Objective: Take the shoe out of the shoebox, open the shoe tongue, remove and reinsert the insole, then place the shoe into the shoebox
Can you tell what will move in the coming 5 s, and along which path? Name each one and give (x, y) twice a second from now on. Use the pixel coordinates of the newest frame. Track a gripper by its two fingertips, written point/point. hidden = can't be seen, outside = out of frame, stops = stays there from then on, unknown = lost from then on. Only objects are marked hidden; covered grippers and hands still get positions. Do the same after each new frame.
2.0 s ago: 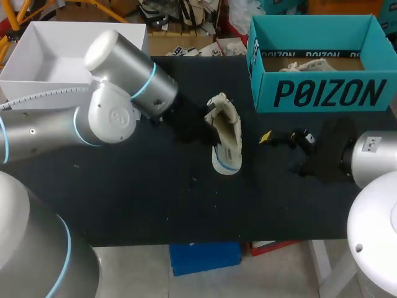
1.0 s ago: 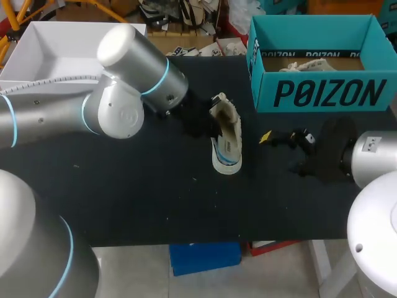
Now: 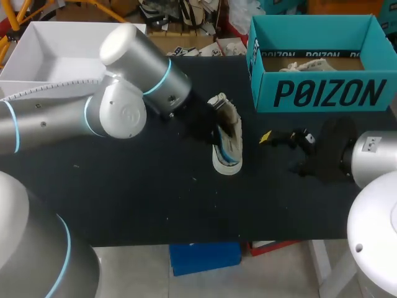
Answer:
robot's left gripper: (231, 137)/(224, 144) (225, 150)/(223, 151) (224, 141)/(223, 142) (225, 141)/(224, 141) (235, 130)/(219, 143) (215, 146)/(215, 146) (216, 149)/(216, 149) (223, 149)/(223, 149) (228, 145)/(228, 145) (226, 151)/(226, 151) (226, 157)/(226, 157)

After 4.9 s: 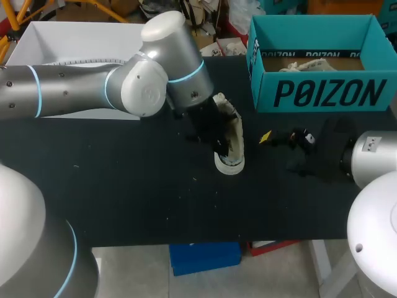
robot's left gripper: (225, 156)/(225, 156) (228, 157)/(228, 157) (238, 147)/(238, 147) (227, 136)/(221, 139) (225, 119)/(200, 136) (217, 119)/(191, 138) (217, 119)/(191, 137) (210, 114)/(187, 137) (176, 101)/(162, 130) (146, 104)/(139, 135) (143, 103)/(139, 135)
robot's right gripper: (263, 141)/(283, 163) (263, 141)/(283, 163) (263, 141)/(283, 163) (263, 141)/(283, 163) (263, 141)/(283, 163) (263, 141)/(283, 163) (263, 141)/(283, 163) (263, 141)/(283, 163) (263, 141)/(283, 163) (263, 141)/(283, 163) (265, 125)/(287, 143)

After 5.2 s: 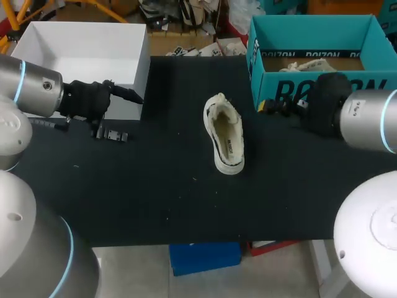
robot's right gripper: (261, 107)/(287, 121) (242, 87)/(274, 90) (236, 89)/(265, 91) (240, 88)/(267, 90) (244, 88)/(271, 86) (233, 102)/(262, 98) (230, 105)/(261, 99) (227, 105)/(257, 96) (222, 120)/(254, 109) (223, 121)/(255, 110) (224, 127)/(257, 118)

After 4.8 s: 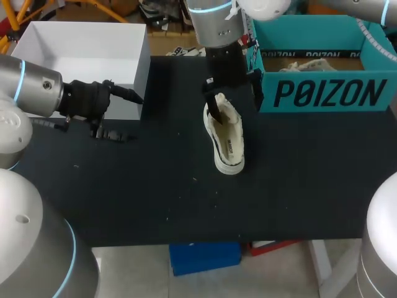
robot's right gripper: (223, 123)/(254, 112) (227, 126)/(259, 119) (226, 126)/(258, 119) (228, 128)/(260, 124) (230, 131)/(261, 129) (234, 135)/(264, 132) (235, 122)/(265, 118) (235, 105)/(251, 102) (230, 103)/(240, 101) (219, 107)/(249, 102) (222, 108)/(253, 103)

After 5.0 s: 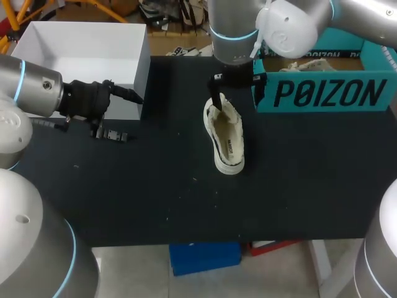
white and black canvas sneaker: (225, 133) (225, 133) (225, 133) (225, 133) (228, 133) (226, 133) (226, 133) (228, 133) (230, 133) (230, 133) (242, 118)
white insole with blue underside: (226, 135) (226, 135) (226, 135) (226, 135) (228, 135) (228, 135) (228, 135) (229, 135) (231, 135) (231, 135) (243, 120)
robot's right gripper: (222, 108)/(253, 103) (227, 110)/(258, 106) (234, 123)/(265, 121) (239, 132)/(268, 131) (243, 131)/(271, 132) (235, 124)/(264, 123) (231, 129)/(258, 127) (238, 129)/(246, 128) (241, 129)/(242, 128) (241, 129)/(242, 128) (248, 110)/(249, 110)

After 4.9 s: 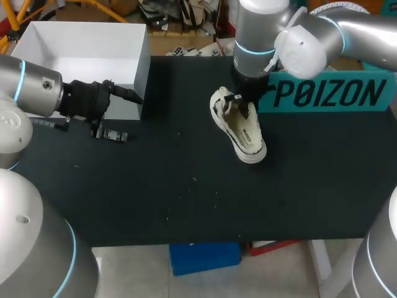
white and black canvas sneaker: (239, 125) (254, 92) (266, 81) (269, 80) (284, 73) (316, 55) (349, 37) (350, 18) (346, 9) (345, 9) (335, 9)
white insole with blue underside: (240, 126) (257, 95) (271, 84) (273, 83) (288, 76) (320, 59) (352, 42) (353, 22) (348, 13) (347, 12) (337, 12)
robot's right gripper: (245, 118)/(247, 117) (261, 82)/(263, 82) (272, 68)/(273, 67) (275, 68)/(276, 67) (275, 67)/(276, 66) (327, 43)/(327, 41) (349, 26)/(349, 25) (352, 4)/(351, 3) outside outside outside

